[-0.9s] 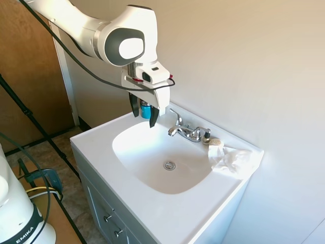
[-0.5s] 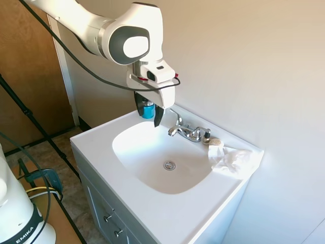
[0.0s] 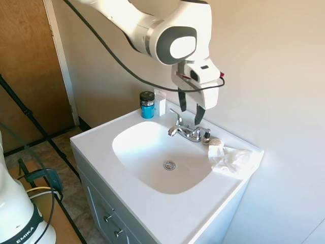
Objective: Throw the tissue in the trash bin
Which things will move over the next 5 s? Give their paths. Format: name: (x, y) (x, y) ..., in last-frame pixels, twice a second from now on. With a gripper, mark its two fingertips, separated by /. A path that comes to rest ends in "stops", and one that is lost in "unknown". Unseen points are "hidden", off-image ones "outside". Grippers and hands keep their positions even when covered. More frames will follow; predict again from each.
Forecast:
crumpled white tissue: (232, 161) (232, 161) (232, 161) (232, 161) (232, 161) (234, 160) (235, 160) (237, 160) (242, 149) (194, 93) (142, 71)
black two-finger gripper: (183, 111)/(196, 125) (209, 133)/(218, 149) (221, 142)/(228, 158) (227, 150)/(233, 166) (228, 155)/(234, 172) (230, 155)/(234, 170) (232, 156)/(234, 167) (234, 159)/(235, 162) (239, 148)/(240, 150) (193, 93)/(194, 94) (141, 73)/(142, 75)

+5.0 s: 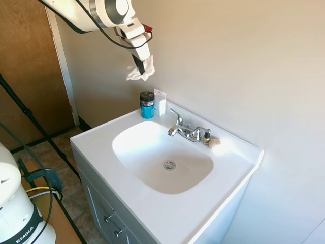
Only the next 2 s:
crumpled white tissue: (142, 71) (128, 81) (115, 91) (113, 101) (110, 109)
black two-finger gripper: (141, 73)/(142, 75) (128, 83)/(129, 84) (115, 93)/(116, 94) (112, 96)/(114, 97) (109, 99)/(112, 100)

